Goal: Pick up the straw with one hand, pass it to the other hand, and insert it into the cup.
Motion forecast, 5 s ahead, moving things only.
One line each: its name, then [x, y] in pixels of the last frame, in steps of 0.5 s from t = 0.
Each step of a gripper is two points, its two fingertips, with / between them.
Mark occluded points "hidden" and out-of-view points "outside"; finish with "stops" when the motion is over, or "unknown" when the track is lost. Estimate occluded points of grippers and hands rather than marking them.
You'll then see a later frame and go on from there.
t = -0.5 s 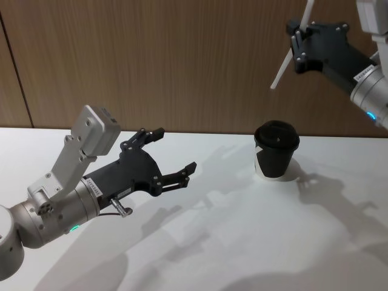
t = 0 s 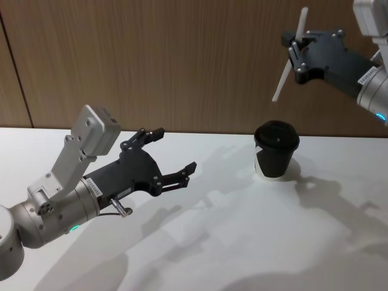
white straw: [292, 54] [290, 65] [288, 76] [286, 82] [287, 85] [286, 87] [286, 90] [285, 92] [284, 95] [284, 97] [278, 133]
robot's right gripper: [284, 36]/[285, 35] [280, 49]/[281, 48] [278, 62]/[279, 61] [279, 66]/[280, 65] [279, 69]/[280, 68] [278, 71]/[279, 70] [278, 74]/[279, 73] [277, 75]/[278, 74] [276, 79]/[277, 78] [276, 81]/[278, 80] [271, 83]/[280, 75]

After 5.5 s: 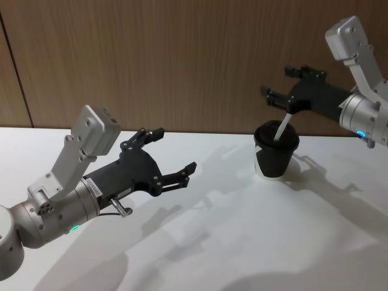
robot's left gripper: [163, 131]/[193, 165] [163, 131]/[193, 165] [163, 131]/[193, 165] [164, 127]/[195, 161] [159, 114]/[192, 145] [151, 102]/[186, 130] [156, 93]/[190, 121] [164, 88]/[196, 116] [169, 86]/[201, 114] stops
robot's right gripper: [263, 88]/[286, 69] [261, 91]/[290, 67] [261, 91]/[290, 67] [263, 90]/[292, 65] [272, 87]/[304, 61] [272, 99]/[303, 73] [266, 114]/[295, 88] stops

